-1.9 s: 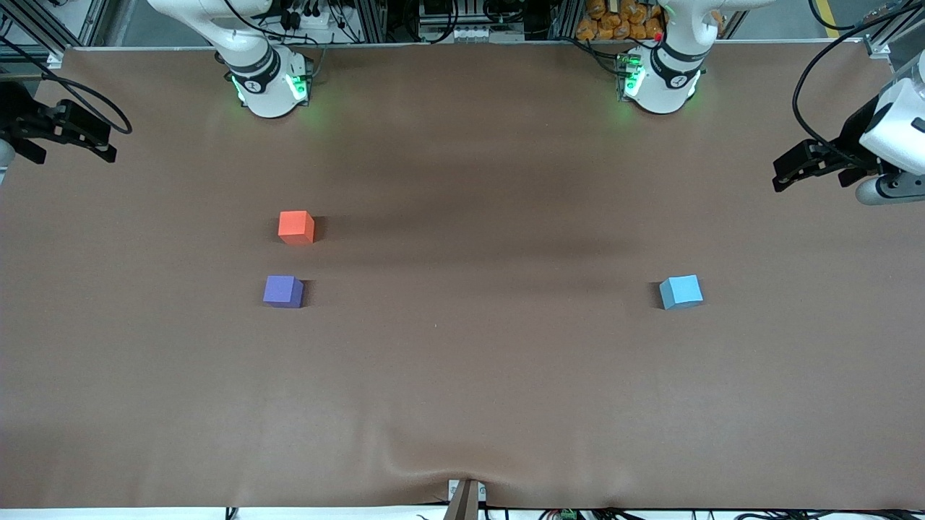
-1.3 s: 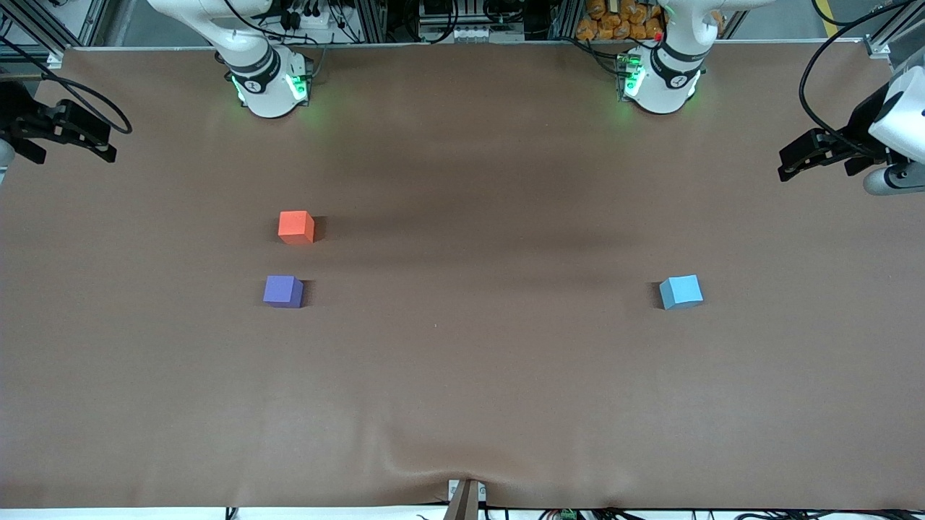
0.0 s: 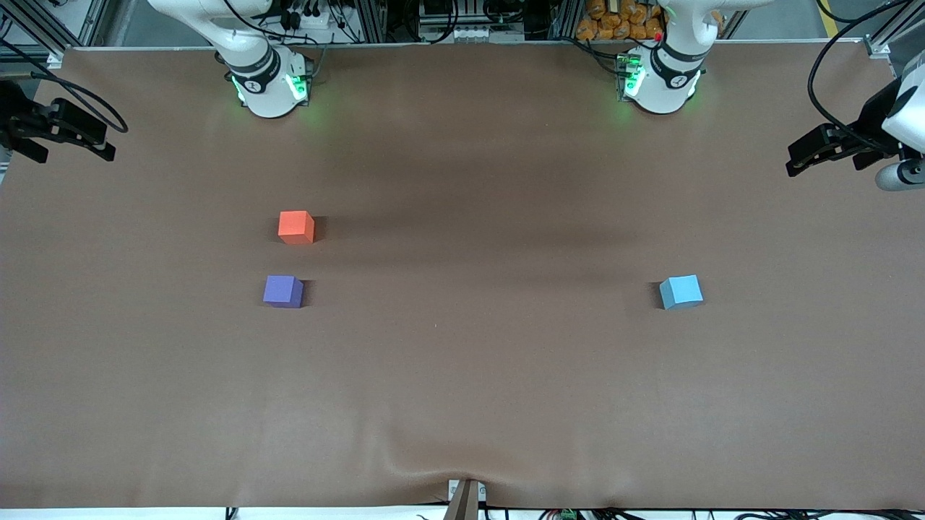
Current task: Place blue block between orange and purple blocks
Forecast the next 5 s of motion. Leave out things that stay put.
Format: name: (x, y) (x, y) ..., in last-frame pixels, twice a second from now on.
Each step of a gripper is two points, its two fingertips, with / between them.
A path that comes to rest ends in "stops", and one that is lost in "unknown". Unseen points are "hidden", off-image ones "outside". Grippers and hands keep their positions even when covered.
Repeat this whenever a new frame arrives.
light blue block: (681, 292) (681, 292) (681, 292) (681, 292) (681, 292) (680, 292) (650, 291) (545, 277) (458, 268) (430, 266) (410, 261)
robot's left gripper: (791, 172)/(852, 165) (768, 202)/(825, 196) (715, 252)/(760, 247) (682, 269)/(722, 265) (671, 279)/(709, 275) (665, 288)/(700, 285) (646, 290)/(670, 291) (530, 263)/(554, 272) (447, 256)/(467, 269) (421, 254)/(442, 266) (398, 248)/(423, 261)
robot's right gripper: (48, 157)/(111, 155) (47, 157)/(110, 155) (46, 157)/(108, 155) (45, 157)/(108, 155) (45, 156)/(107, 155) (45, 156)/(107, 155) (44, 156)/(106, 155) (45, 156)/(107, 155) (44, 156)/(106, 155) (47, 156)/(110, 154) (87, 179)/(146, 174)

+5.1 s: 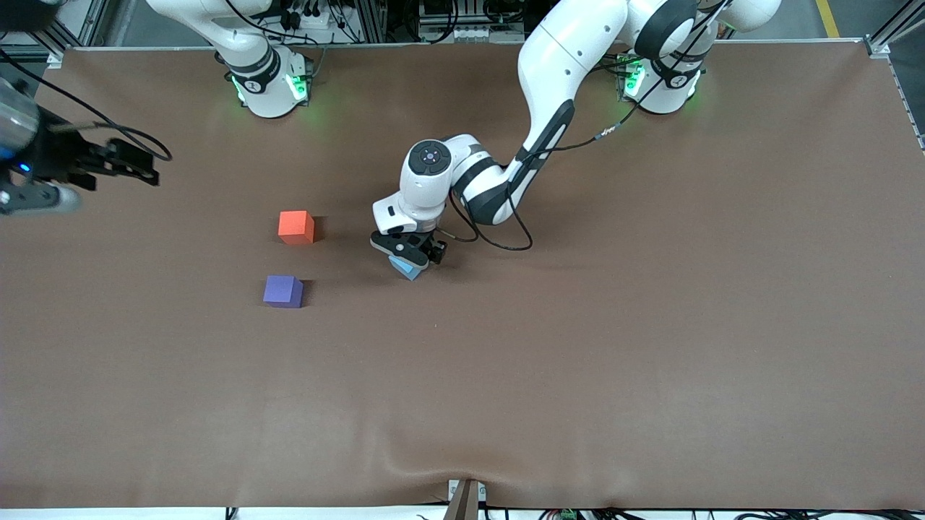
light blue block: (408, 260) (408, 260) (408, 260) (408, 260) (408, 260) (408, 260) (407, 261) (393, 263) (351, 265) (309, 266) (286, 265)
robot's left gripper: (396, 248)/(424, 262) (400, 251)/(441, 263) (612, 284)/(666, 276) (740, 264)/(796, 253) (757, 239)/(812, 227) (752, 213)/(808, 203) (745, 214)/(800, 204) (741, 213)/(796, 204) (738, 219)/(793, 210) (736, 231)/(790, 221) (736, 230)/(790, 221)
robot's right gripper: (97, 184)/(155, 179) (175, 195)/(231, 195) (258, 200)/(308, 208) (359, 206)/(400, 221) (394, 231)/(427, 250) (393, 241)/(423, 262) (398, 248)/(417, 262) (383, 247)/(402, 258) (288, 262)/(312, 264) (272, 266)/(295, 267) (269, 260)/(292, 260)

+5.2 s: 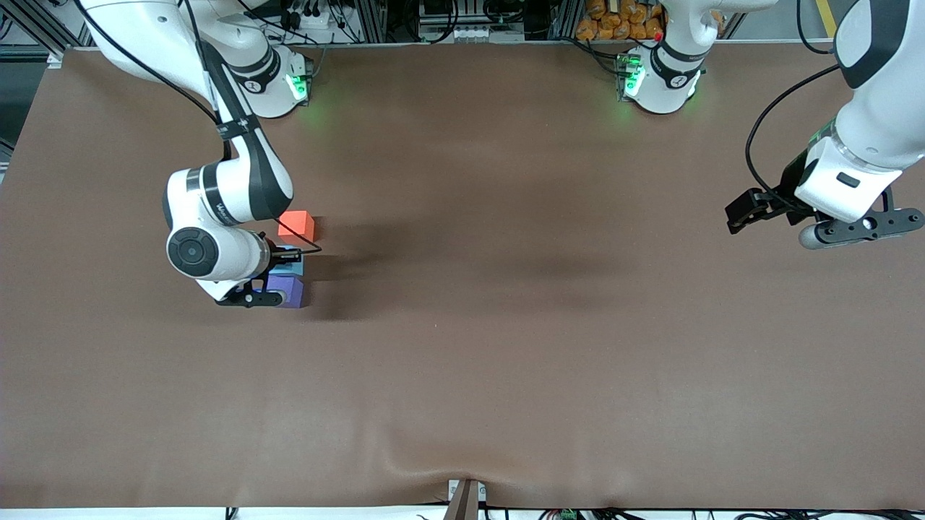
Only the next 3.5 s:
robot's left gripper: (734, 229)/(788, 220) (726, 228)/(780, 220) (718, 226)/(772, 219) (721, 221)/(777, 214) (723, 216)/(780, 212) (706, 215)/(763, 212) (704, 215)/(762, 212) (726, 197)/(785, 192)
robot's right gripper: (269, 257)/(292, 257) (272, 259)/(294, 259) (274, 259)/(295, 259) (270, 257)/(299, 257) (250, 254)/(291, 253) (211, 261)/(262, 259) (104, 201)/(164, 201) (81, 163)/(142, 165)

